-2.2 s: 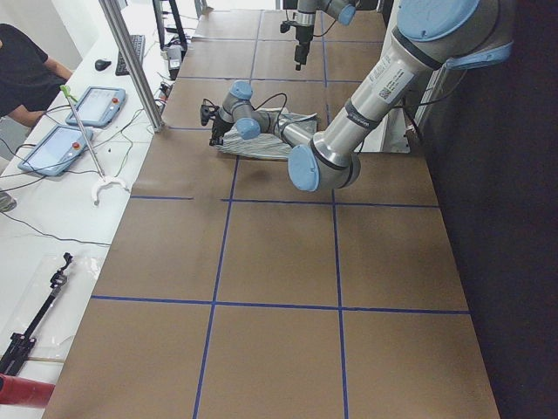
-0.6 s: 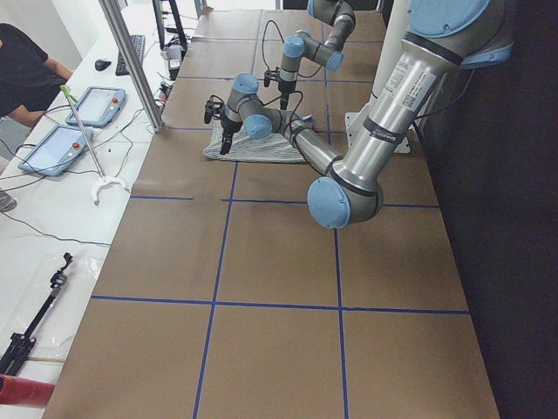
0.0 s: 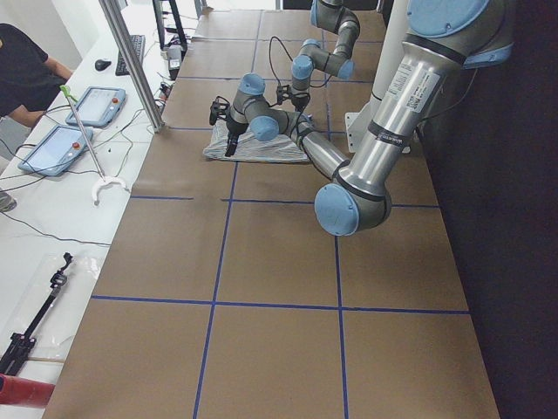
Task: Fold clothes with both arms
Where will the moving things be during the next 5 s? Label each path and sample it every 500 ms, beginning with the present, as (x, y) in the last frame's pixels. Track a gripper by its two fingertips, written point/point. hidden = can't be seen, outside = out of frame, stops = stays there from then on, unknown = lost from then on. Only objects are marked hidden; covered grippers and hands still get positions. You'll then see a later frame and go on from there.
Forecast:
robot's right gripper: (298, 127)/(297, 112) (301, 125)/(300, 110) (301, 124)/(300, 109) (300, 119)/(298, 104) (300, 114)/(298, 98) (296, 112)/(294, 96) (288, 117)/(285, 101) (287, 120)/(284, 105) (287, 120)/(283, 105) (282, 110)/(279, 95) (279, 88)/(275, 74)

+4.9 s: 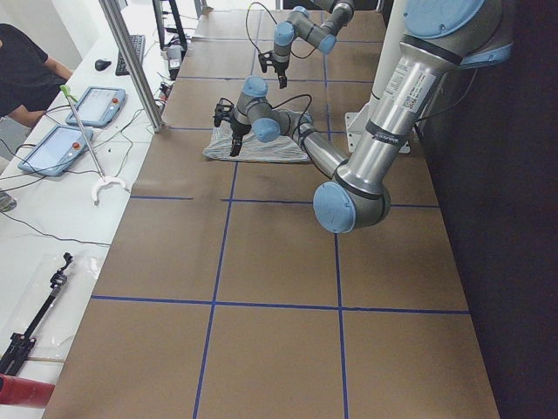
robot's left gripper: (232, 156)/(235, 139) (232, 157)/(235, 139) (232, 157)/(234, 140) (231, 158)/(234, 140) (231, 158)/(233, 140) (231, 158)/(233, 140) (231, 157)/(233, 140) (231, 156)/(233, 139) (231, 155)/(234, 138) (255, 152)/(251, 134) (311, 155)/(300, 142)
robot's right gripper: (281, 89)/(276, 75) (260, 103)/(256, 88) (248, 118)/(243, 103) (248, 120)/(244, 105) (248, 120)/(244, 105) (248, 121)/(244, 106) (249, 121)/(245, 106) (242, 110)/(238, 95) (229, 87)/(225, 73) (238, 84)/(235, 73) (253, 79)/(254, 70)

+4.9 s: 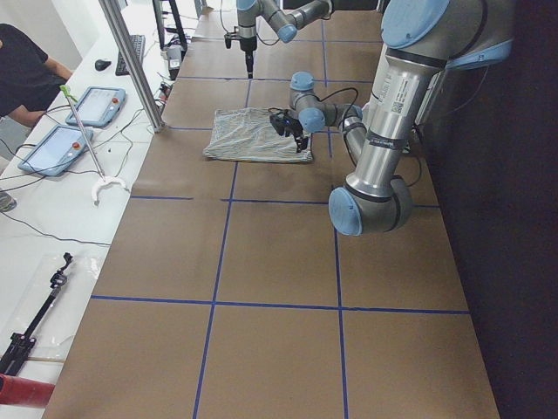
robot's left gripper: (305, 154)/(294, 140) (317, 161)/(304, 150) (312, 161)/(299, 150) (311, 162)/(300, 152) (307, 159)/(305, 157) (306, 147)/(305, 147) (304, 144)/(304, 144) stops
robot's right gripper: (252, 79)/(252, 70) (255, 78)/(257, 70) (256, 78)/(257, 70) (256, 78)/(257, 70) (256, 79)/(257, 70) (258, 82)/(262, 74) (275, 103)/(285, 95) (290, 118)/(303, 111) (295, 125)/(309, 119) stops

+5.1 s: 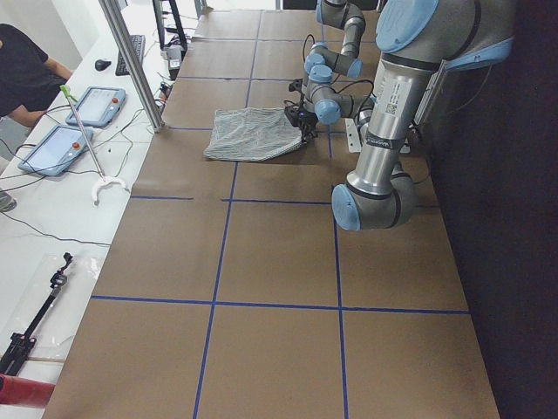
striped shirt: (257, 134) (257, 134) (257, 134) (262, 134) (271, 134) (277, 134) (272, 135) (268, 135) (264, 136) stops
robot's left gripper: (303, 142)/(303, 142) (303, 142)/(303, 142) (303, 142)/(303, 141) (307, 140)/(307, 140) (324, 139)/(323, 138) (329, 141)/(329, 140) (310, 139)/(309, 138) (296, 139)/(295, 139) (262, 140)/(262, 140) (231, 162)/(226, 151) (225, 167)/(219, 150)
robot's right gripper: (298, 127)/(310, 121) (300, 125)/(306, 122) (301, 123)/(302, 123) (304, 121)/(304, 120) (318, 118)/(319, 117) (319, 115)/(320, 115) (298, 110)/(299, 109) (282, 114)/(283, 114) (256, 115)/(256, 115) (227, 119)/(235, 115) (220, 114)/(230, 106)

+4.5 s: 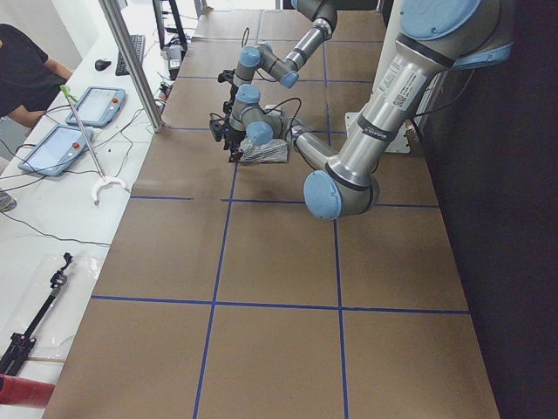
robot's left gripper: (231, 162)/(226, 151) (225, 167)/(219, 150) (216, 170)/(213, 152) (212, 171)/(210, 152) (214, 170)/(211, 151) (214, 169)/(211, 150) (210, 165)/(210, 145) (186, 194)/(195, 174) (176, 248)/(196, 225) (193, 286)/(211, 258) (194, 311)/(211, 282)
robot's right gripper: (227, 119)/(235, 115) (220, 114)/(230, 106) (233, 118)/(235, 105) (244, 126)/(241, 111) (245, 124)/(240, 108) (229, 103)/(224, 88) (226, 72)/(222, 59) (235, 24)/(231, 16) outside outside (271, 2)/outside

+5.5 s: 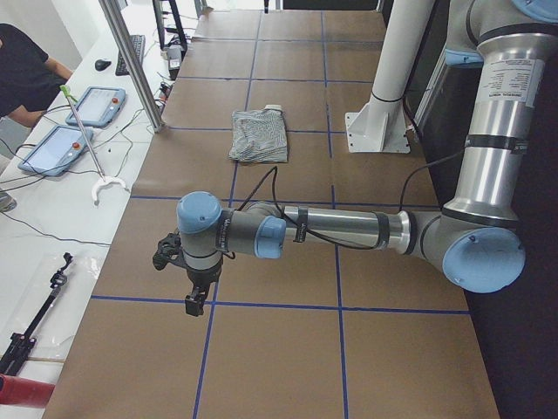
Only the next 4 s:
robot's left gripper: (199, 312)/(214, 282) (201, 312)/(216, 283) (201, 312)/(216, 283) (202, 313)/(216, 283) (206, 314)/(217, 283) (210, 312)/(218, 280) stops
robot's right gripper: (267, 15)/(267, 9) (269, 13)/(269, 7) (275, 9)/(276, 3) stops

